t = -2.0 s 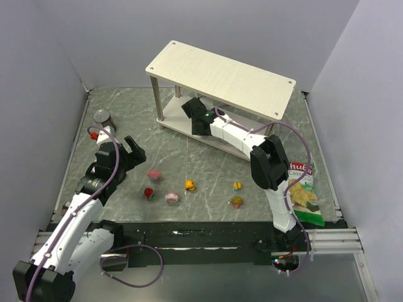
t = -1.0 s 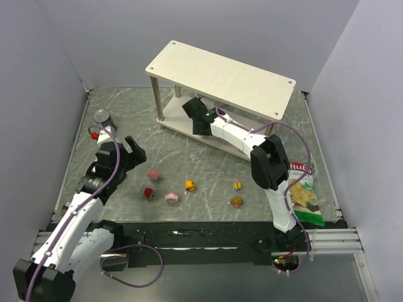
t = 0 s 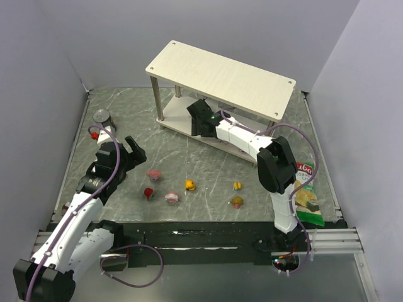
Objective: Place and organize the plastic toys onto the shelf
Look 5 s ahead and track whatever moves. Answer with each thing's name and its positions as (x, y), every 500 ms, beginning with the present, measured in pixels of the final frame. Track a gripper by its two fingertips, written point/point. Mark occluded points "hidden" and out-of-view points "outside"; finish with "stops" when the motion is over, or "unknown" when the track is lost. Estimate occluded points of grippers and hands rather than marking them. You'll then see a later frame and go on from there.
robot's left gripper: (124, 160)/(143, 151) (124, 160)/(143, 151) (123, 160)/(142, 150) (119, 163)/(138, 152) (118, 165)/(137, 153) (120, 165)/(139, 154) (120, 165)/(139, 154) (119, 165)/(138, 154) (117, 164)/(136, 153) stops
robot's right gripper: (199, 132)/(217, 133) (193, 138)/(211, 137) (168, 169)/(187, 162) (158, 192)/(179, 187) (161, 201)/(182, 196) (163, 202)/(181, 198) (165, 200)/(179, 197) (163, 186)/(177, 182) (174, 153)/(188, 152) (184, 137)/(197, 137) (182, 133)/(195, 132)

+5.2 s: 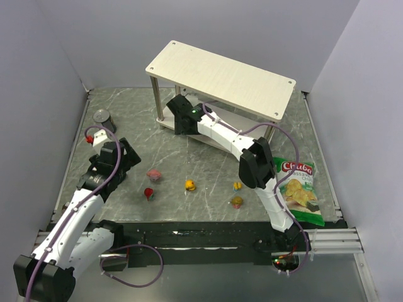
robot's left gripper: (115, 166)/(134, 154) (115, 166)/(134, 154) (115, 166)/(134, 155) (115, 166)/(135, 155) (115, 166)/(135, 155) (115, 166)/(135, 155) (115, 166)/(135, 155) (115, 166)/(135, 155) (117, 166)/(136, 155) (134, 171)/(153, 162) (144, 178)/(160, 169)
robot's right gripper: (182, 132)/(195, 132) (183, 131)/(196, 131) (183, 129)/(196, 130) (185, 128)/(198, 129) (183, 126)/(196, 128) (183, 126)/(197, 127) (181, 124)/(196, 126) (182, 126)/(198, 128) (176, 130)/(193, 131) (181, 147)/(198, 146) (186, 134)/(204, 132)

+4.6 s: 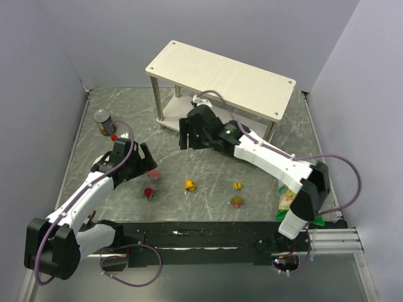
pink toy figure: (154, 176) (154, 176) (154, 176) (155, 175) (157, 173) (161, 154) (167, 135) (171, 130) (171, 130) (171, 127) (171, 124)
robot's left gripper: (138, 174)/(156, 165) (145, 179)/(160, 168) (150, 178)/(159, 165) (149, 180)/(157, 168) (152, 178)/(156, 170) (159, 162)/(165, 156) (164, 136)/(170, 131) (168, 130)/(174, 126) (168, 129)/(175, 125) (169, 126)/(174, 121) (167, 123)/(173, 117)
robot's right gripper: (181, 143)/(198, 141) (188, 134)/(206, 133) (199, 135)/(217, 135) (210, 136)/(229, 136) (222, 132)/(240, 133) (229, 132)/(247, 134) (238, 129)/(256, 132) (242, 130)/(259, 133) stops

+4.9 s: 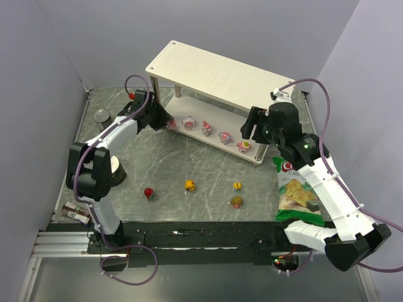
pink toy figure: (171, 125) (170, 119) (171, 121) (173, 120) stops
robot's left gripper: (167, 124)/(173, 119) (167, 119)/(172, 113) (167, 121)/(173, 115) (170, 119)/(175, 114) (169, 121)/(177, 113) (166, 123)/(179, 111) (161, 124)/(175, 111) (147, 135)/(162, 121) (125, 145)/(142, 133) (123, 151)/(142, 142) (124, 152)/(143, 143)
robot's right gripper: (242, 129)/(260, 132) (244, 128)/(261, 132) (246, 129)/(263, 132) (247, 130)/(265, 133) (248, 130)/(266, 133) (248, 130)/(266, 133) (244, 132)/(264, 134) (214, 153)/(234, 147) (186, 189)/(204, 179) (184, 192)/(198, 184) (185, 189)/(197, 183)

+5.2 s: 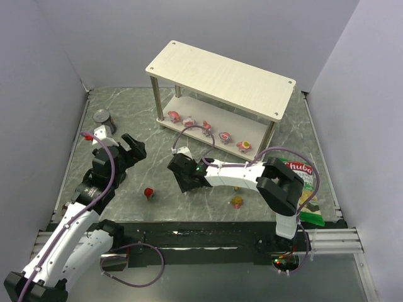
yellow-orange toy figure: hidden hidden (205, 137) hidden hidden (269, 103) stops
robot's right gripper: (185, 186)/(194, 182) (185, 184)/(194, 180) (199, 137)/(210, 135) (233, 104)/(245, 105) (256, 97)/(268, 99) (266, 99)/(278, 102) (266, 101)/(278, 103) (265, 100)/(276, 103) (264, 99)/(276, 101) (263, 98)/(277, 101) (261, 98)/(281, 101)

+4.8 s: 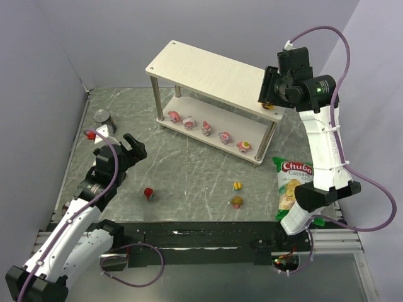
red and green toy figure: (149, 194) (149, 194) (149, 194) (149, 194) (149, 194) (149, 193) (150, 192) (163, 187) (177, 183) stops
robot's left gripper: (123, 153)/(143, 144) (123, 153)/(143, 144) (127, 166)/(145, 155) (137, 192)/(156, 181) (141, 200)/(157, 187) (145, 197)/(156, 187) (148, 194)/(155, 189) (163, 177)/(171, 176) (175, 183)/(183, 186) (173, 181)/(185, 186) (170, 176)/(188, 179)
robot's right gripper: (262, 98)/(279, 101) (265, 101)/(292, 106) (243, 110)/(268, 106) (218, 117)/(241, 106) (218, 117)/(240, 107) (221, 118)/(245, 108) (226, 120)/(249, 110) (227, 119)/(251, 110) (226, 119)/(250, 111) (226, 120)/(250, 112) (230, 120)/(254, 112)

